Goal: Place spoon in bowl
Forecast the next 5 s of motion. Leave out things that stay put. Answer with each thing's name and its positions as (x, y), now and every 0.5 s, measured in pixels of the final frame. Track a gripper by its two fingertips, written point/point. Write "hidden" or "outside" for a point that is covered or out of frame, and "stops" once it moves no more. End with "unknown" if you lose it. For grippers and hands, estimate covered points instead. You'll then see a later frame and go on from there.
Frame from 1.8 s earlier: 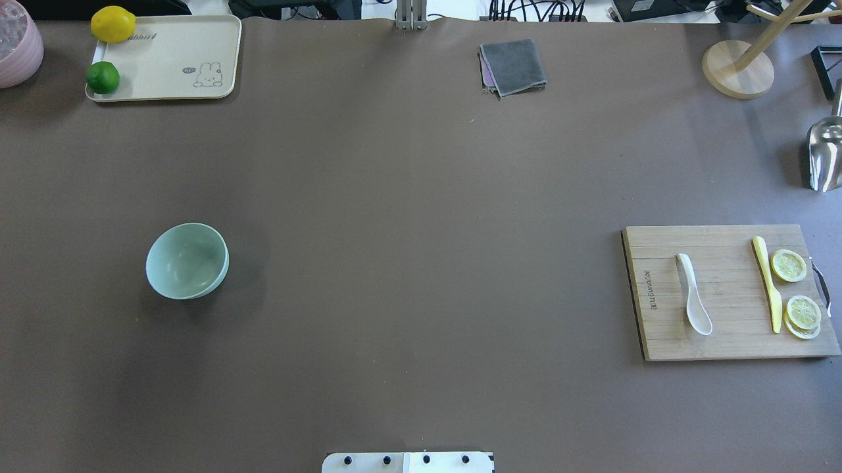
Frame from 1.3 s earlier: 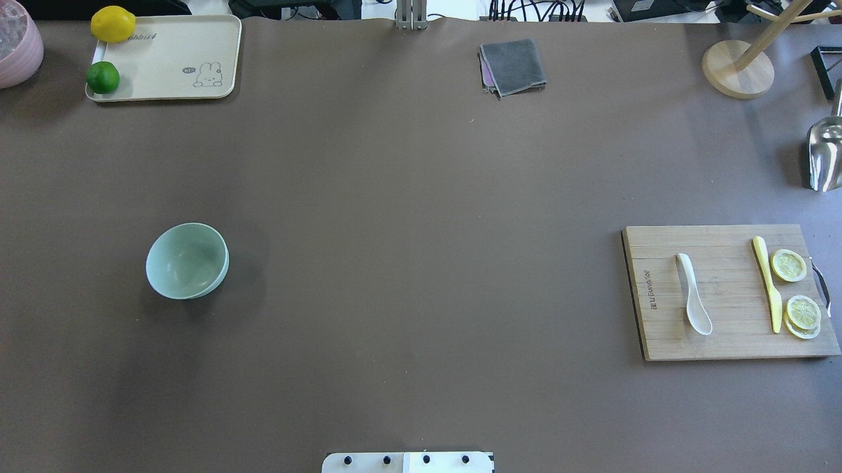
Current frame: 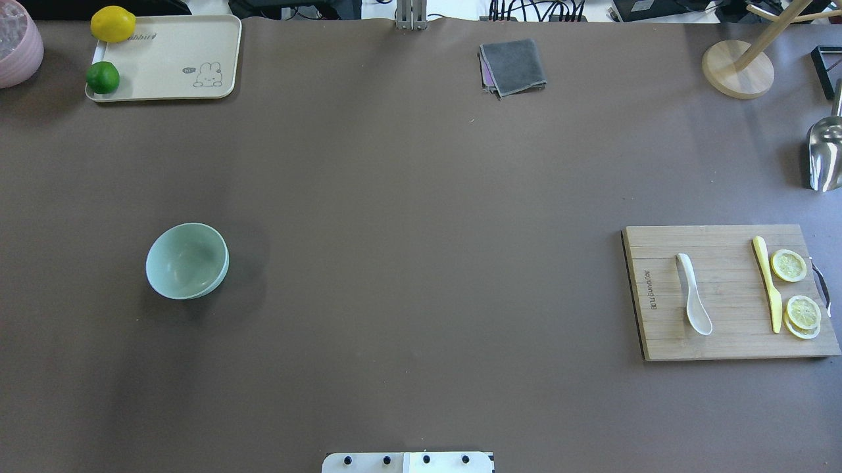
light green bowl: (187, 260) (187, 260) (187, 260) (187, 260) (187, 260) (187, 260) (191, 259) (236, 251) (282, 243) (347, 247) (406, 278)
robot's left gripper: outside outside outside outside outside/(43, 230) (88, 245)/(133, 247) (123, 259)/(163, 264) (152, 265)/(163, 267) (197, 250)/(199, 250) (311, 255)/(312, 255) (369, 288)/(371, 288)
robot's right gripper: outside outside outside outside outside outside outside outside outside (743, 217)/(783, 216) (704, 239)/(744, 238)

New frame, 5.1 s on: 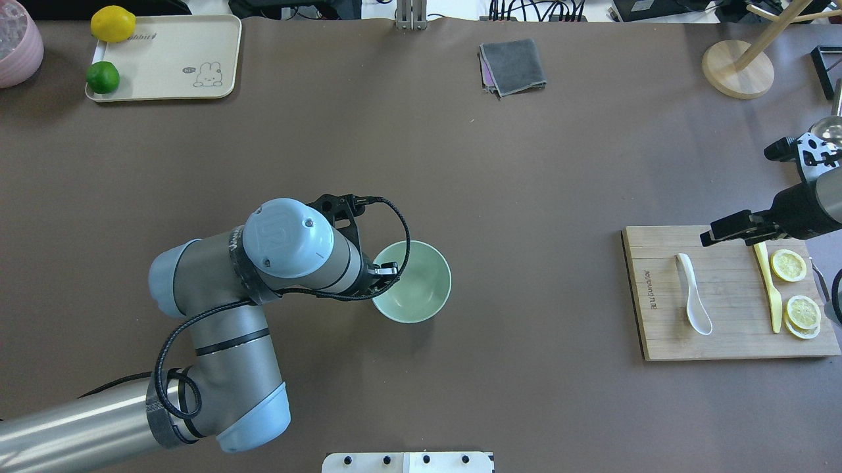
white ceramic spoon: (695, 297) (695, 297) (695, 297) (695, 297) (694, 295) (609, 281) (485, 280) (415, 293) (410, 286) (413, 279) (416, 275)
robot's left gripper: (370, 289)/(372, 289) (376, 294)/(377, 294) (370, 296)/(383, 293) (365, 295)/(385, 291) (363, 291)/(384, 287) (316, 268)/(345, 263) (217, 251)/(248, 251) (135, 241)/(167, 244) (127, 238)/(161, 242) (130, 233)/(164, 236) (107, 220)/(142, 224)
robot's right gripper: (701, 242)/(741, 241) (675, 271)/(716, 270) (674, 281)/(712, 279) (670, 284)/(704, 282) (679, 283)/(688, 283) (635, 263)/(642, 262) (475, 265)/(483, 265) (412, 276)/(421, 278) (408, 268)/(417, 271) (409, 261)/(427, 266) (428, 240)/(477, 254)

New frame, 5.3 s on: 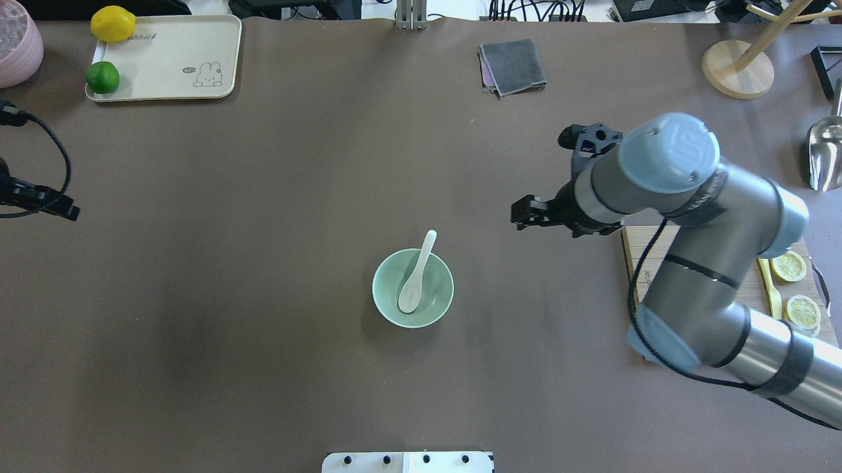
robot's left gripper: (37, 206)/(73, 214) outside outside outside outside stops
robot's right gripper: (519, 225)/(569, 232) (664, 213)/(714, 210) (815, 224)/outside outside outside stops

